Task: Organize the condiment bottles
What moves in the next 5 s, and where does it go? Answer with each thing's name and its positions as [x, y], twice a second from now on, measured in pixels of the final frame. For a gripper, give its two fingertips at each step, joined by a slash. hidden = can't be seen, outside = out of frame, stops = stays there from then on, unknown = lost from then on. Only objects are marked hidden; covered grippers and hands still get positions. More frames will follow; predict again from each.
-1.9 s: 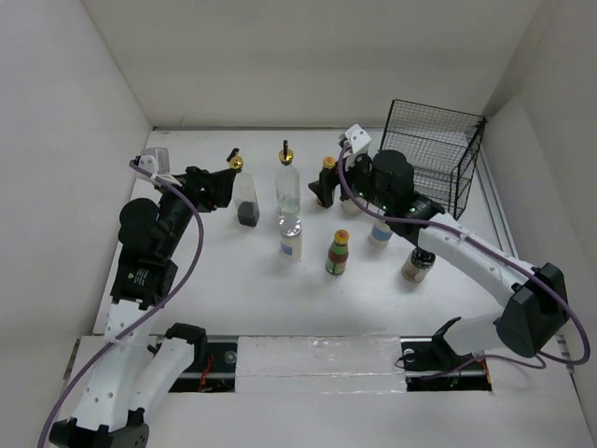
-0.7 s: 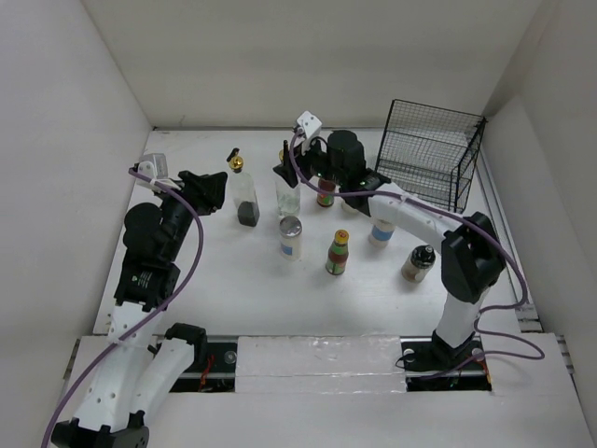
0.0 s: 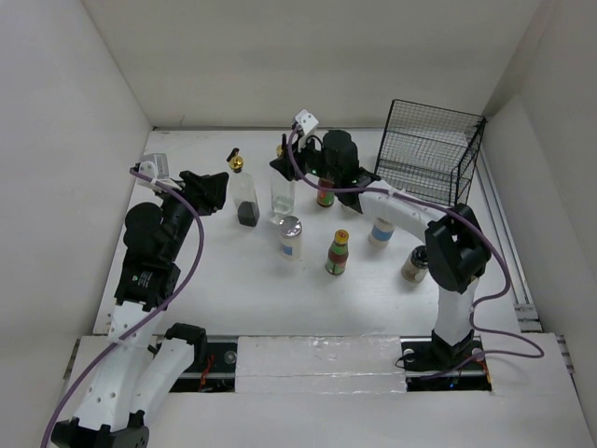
clear glass bottle with gold spout: [282, 184] [319, 96] [387, 83] [422, 82] [419, 94] [413, 112] [407, 128] [405, 133] stops
robot's left gripper: [209, 174]/[225, 172] [208, 174]/[224, 172] [210, 174]/[226, 173] [213, 175]/[229, 173] [213, 175]/[229, 173] [214, 175]/[231, 173] [214, 175]/[231, 173] [215, 175]/[231, 173] [214, 175]/[231, 173] [197, 181]/[214, 174] [189, 183]/[205, 175]
robot's right gripper: [271, 161]/[277, 154] [322, 60]/[332, 55] [412, 24]/[424, 22] [436, 33]/[449, 35] [439, 43]/[451, 46] [424, 65]/[435, 68] [408, 95]/[418, 97] [401, 95]/[423, 100] [412, 71]/[442, 78] [326, 88]/[343, 74] [249, 179]/[255, 154]

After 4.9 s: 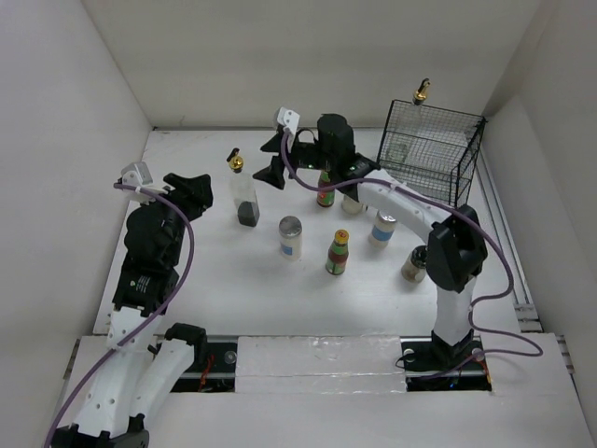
gold-spout glass bottle with dark contents: [244, 194] [244, 194] [245, 193] [289, 155] [397, 119] [447, 118] [451, 106] [449, 105] [433, 130] [426, 140] [425, 141]
robot's right gripper: [253, 175]/[261, 150] [228, 183]/[235, 159] [222, 169]/[226, 159] [234, 134]/[241, 125] [387, 46]/[402, 41] [457, 43]/[471, 44] [473, 41]/[486, 44] [470, 46]/[482, 50] [442, 86]/[454, 89] [435, 94]/[449, 98] [457, 64]/[473, 69]

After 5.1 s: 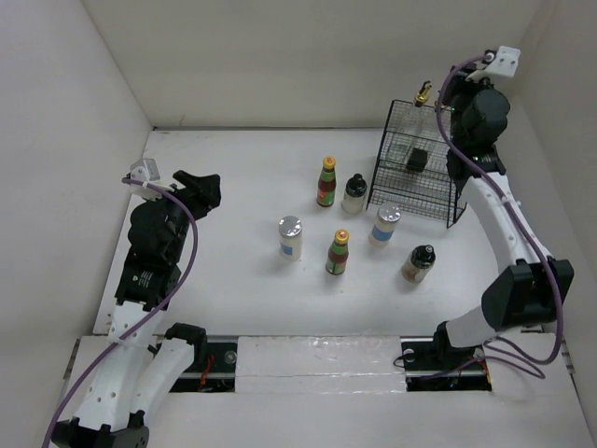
red sauce bottle with yellow cap: [326, 184] [326, 184] [326, 184] [332, 184] [414, 147] [467, 121] [469, 125] [451, 147] [444, 153] stops
robot's right gripper: [452, 66]/[455, 66] [324, 150]/[347, 140] [318, 166]/[336, 158] [323, 166]/[332, 162] [421, 112]/[434, 111] [478, 97]/[491, 101] [485, 86]/[498, 90] [462, 118]/[473, 121] [449, 124]/[464, 129] [432, 117]/[440, 118] [338, 206]/[360, 189]

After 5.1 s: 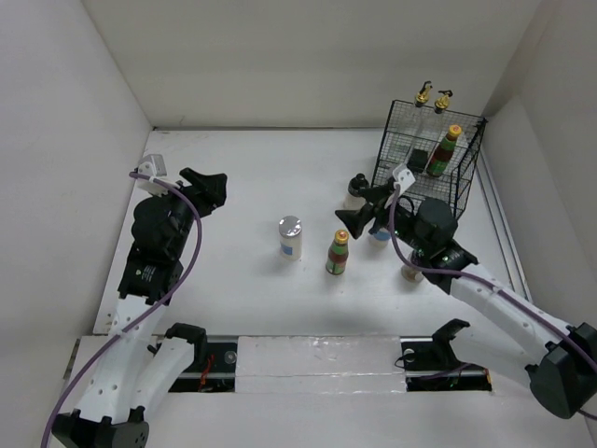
red sauce bottle with yellow cap: [338, 254] [338, 254] [335, 253] [372, 153] [407, 145] [407, 145] [400, 165] stops
robot's right gripper: [335, 211]/[355, 192] [323, 248]/[340, 228] [325, 236]/[333, 228] [374, 127]/[388, 124] [408, 111]/[422, 110] [406, 115]/[419, 115] [398, 139]/[410, 139] [404, 116]/[425, 117] [304, 185]/[321, 167] [277, 240]/[292, 214] [279, 233]/[291, 218]

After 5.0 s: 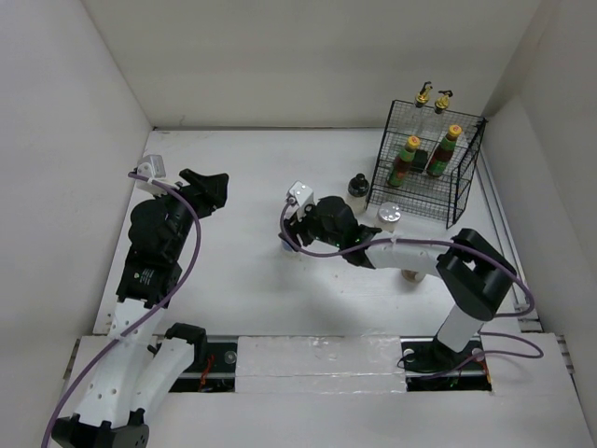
blue-label shaker with silver lid: [292, 236] [342, 168] [390, 162] [438, 157] [432, 164] [423, 172] stops
blue-label shaker with silver lid: [384, 225] [384, 225] [384, 225] [384, 225] [384, 225] [384, 225] [384, 225] [384, 225] [385, 223] [415, 180] [464, 156]
robot's right gripper: [279, 234]/[291, 218] [336, 162]/[357, 152] [433, 134]/[458, 138] [437, 133]/[459, 136] [421, 144]/[442, 146] [414, 151]/[437, 154] [420, 159]/[432, 161] [369, 208]/[400, 206] [377, 215]/[398, 215] [393, 179]/[416, 180] [463, 138]/[486, 147]

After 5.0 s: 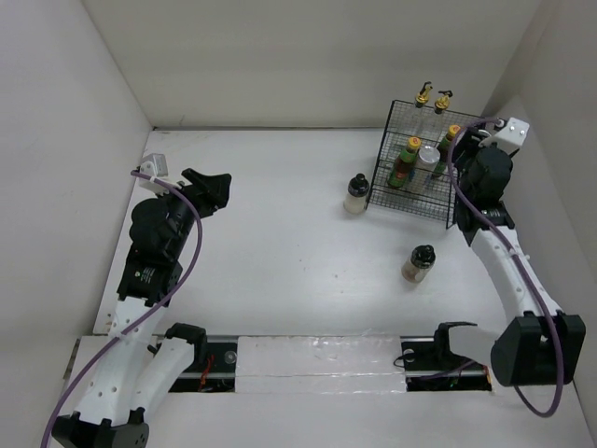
blue-label shaker with silver lid: [465, 156] [457, 161] [446, 171] [443, 175] [443, 175] [443, 175] [443, 175] [443, 175] hidden [443, 175] [443, 175]
white spice jar with black cap: [357, 194] [357, 194] [357, 194] [357, 194] [357, 194] [357, 194] [355, 196] [368, 178] [395, 174] [397, 184] [397, 187]
robot's right gripper: [463, 138]/[486, 147] [456, 146]/[477, 153] [445, 154]/[467, 163] [450, 140]/[465, 146] [352, 171]/[367, 168] [350, 173]/[364, 169] [354, 178]/[360, 177] [375, 159]/[383, 158] [404, 156]/[413, 157] [401, 170]/[409, 170] [396, 169]/[423, 171]

